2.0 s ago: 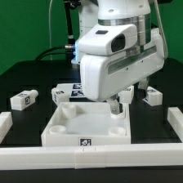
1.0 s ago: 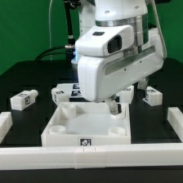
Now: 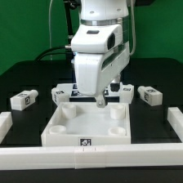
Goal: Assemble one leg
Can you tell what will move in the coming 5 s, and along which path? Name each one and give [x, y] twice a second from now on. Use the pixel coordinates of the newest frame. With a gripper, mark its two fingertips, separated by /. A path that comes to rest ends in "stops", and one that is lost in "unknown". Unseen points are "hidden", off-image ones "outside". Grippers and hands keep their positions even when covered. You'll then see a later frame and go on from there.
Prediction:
white square tabletop: [89, 126] [89, 126] [89, 126] [88, 125] [86, 124] [102, 126] [129, 129] [134, 128] stops
robot gripper: [103, 107]/[115, 91] [95, 112]/[101, 97] [94, 115]/[98, 102] [95, 114]/[98, 106] [96, 112]/[97, 107] [105, 114]/[106, 110] [126, 117]/[126, 112] [132, 117]/[131, 112] [132, 121]/[131, 108] [132, 122]/[130, 106] [131, 122]/[130, 106]

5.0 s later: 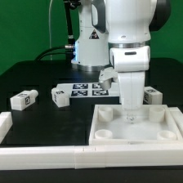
white table leg with tags: [151, 95] [151, 95] [151, 95] [151, 95] [151, 95] [151, 95] [151, 95] [151, 95] [152, 95] [153, 95] [154, 89]
robot gripper: [131, 122]/[130, 106] [134, 104]/[136, 89] [128, 104]/[141, 93] [133, 103]/[155, 93] [140, 101]/[171, 93] [143, 100]/[174, 92] [145, 100]/[174, 92] [142, 101]/[169, 93] [145, 100]/[161, 95] [148, 99]/[158, 95] [149, 93]/[160, 89]

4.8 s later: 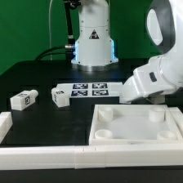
white table leg with tags: [153, 95] [155, 79] [158, 79] [154, 78] [150, 79] [150, 85] [154, 89] [158, 90] [165, 95] [179, 98] [176, 104]
robot gripper: [148, 99]/[159, 95] [150, 84]/[162, 79] [152, 83]/[164, 78] [146, 81]/[161, 77] [142, 82]/[158, 79] [141, 87]/[159, 84] [144, 91]/[163, 87] [147, 92]/[166, 89] [154, 98]/[172, 94] [170, 101]/[181, 96] [165, 108]/[181, 104]

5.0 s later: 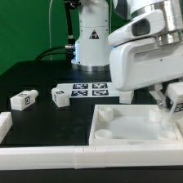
white square tabletop: [135, 128] [135, 128] [135, 128] [135, 128] [135, 128] [135, 128] [134, 127] [132, 127] [130, 128] stops
white table leg with tags: [176, 104] [176, 110] [177, 111] [176, 111] [174, 112] [174, 113] [173, 114] [168, 115] [164, 116] stops
robot gripper: [165, 108]/[181, 104] [166, 113]/[181, 108] [167, 113]/[181, 108] [165, 114]/[181, 108] [162, 115]/[181, 110] [163, 116]/[181, 111] [163, 117]/[181, 113] [157, 120]/[180, 114] [151, 121]/[178, 114] [148, 116]/[179, 109] [145, 111]/[180, 104]

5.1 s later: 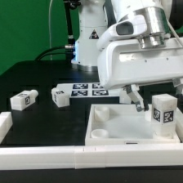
white square tabletop: [130, 128] [130, 128] [130, 128] [134, 128] [136, 127] [139, 125] stops
white table leg with tags: [164, 116] [165, 116] [165, 116] [168, 114] [170, 113] [171, 113] [171, 114] stops
robot gripper: [144, 110]/[180, 103] [151, 111]/[181, 102] [154, 112]/[181, 101] [159, 111]/[179, 103] [160, 110]/[179, 106] [159, 107]/[181, 108] [163, 104]/[181, 111] [158, 104]/[181, 110] [159, 110]/[181, 105] [164, 112]/[181, 106] [166, 113]/[180, 107]

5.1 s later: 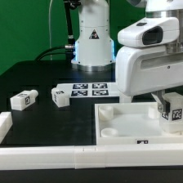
robot gripper: [166, 113]/[179, 108] [159, 108]/[180, 110] [156, 107]/[179, 114] [153, 109]/[181, 113] [155, 112]/[181, 110] [161, 113]/[181, 110] [161, 113]/[181, 110] [159, 109]/[180, 112] [164, 107]/[177, 114] [164, 107]/[178, 115] [157, 110]/[181, 114]

